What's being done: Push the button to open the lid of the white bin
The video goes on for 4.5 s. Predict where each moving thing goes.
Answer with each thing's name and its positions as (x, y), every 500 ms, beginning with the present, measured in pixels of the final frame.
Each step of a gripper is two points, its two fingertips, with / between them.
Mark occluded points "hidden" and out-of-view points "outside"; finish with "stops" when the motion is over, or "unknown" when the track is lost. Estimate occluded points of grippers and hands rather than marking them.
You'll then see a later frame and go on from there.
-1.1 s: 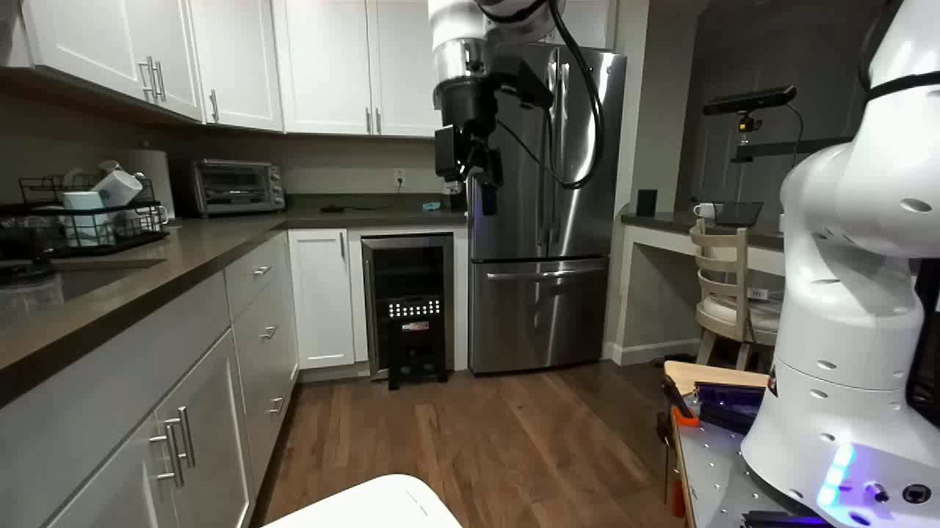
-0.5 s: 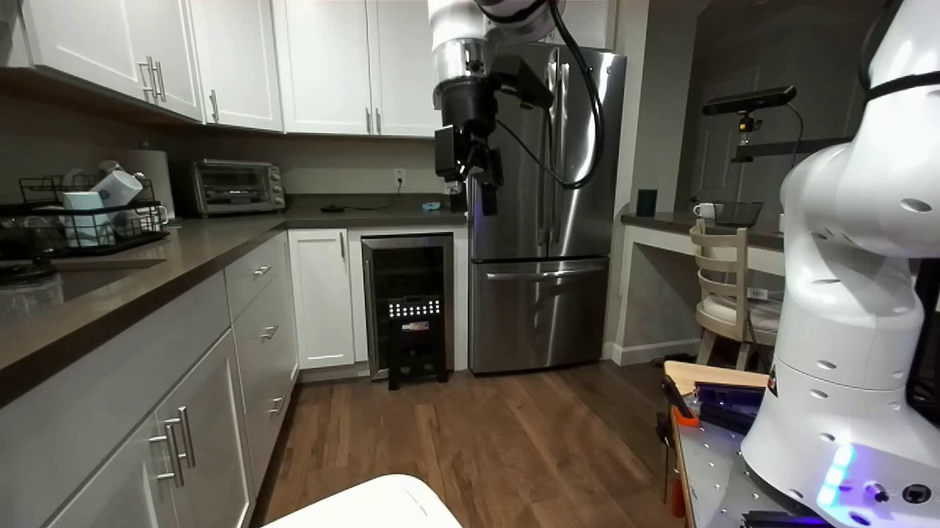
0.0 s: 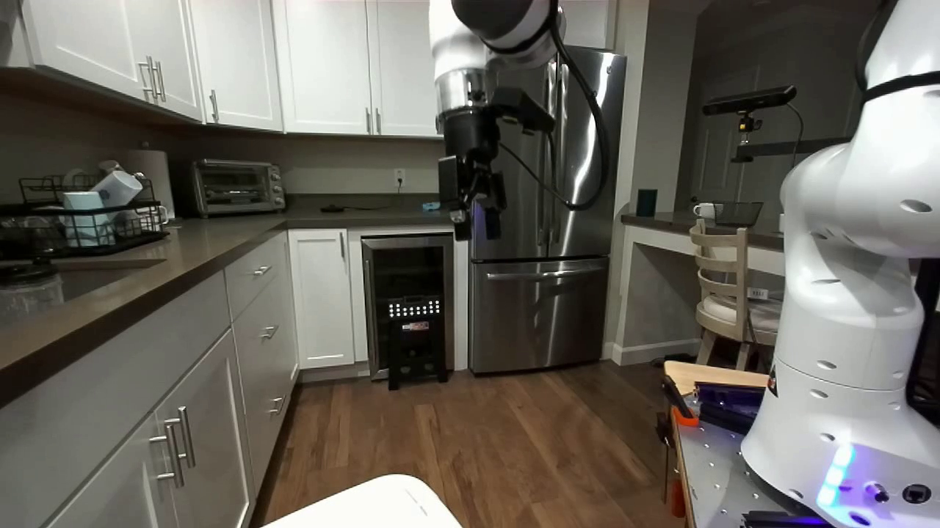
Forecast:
gripper: (494, 239)/(466, 241) (485, 324)/(463, 340) (463, 401)/(451, 431) (448, 466)/(444, 491) (436, 489)/(436, 495) (458, 500)/(458, 502) (455, 512)/(455, 514) stops

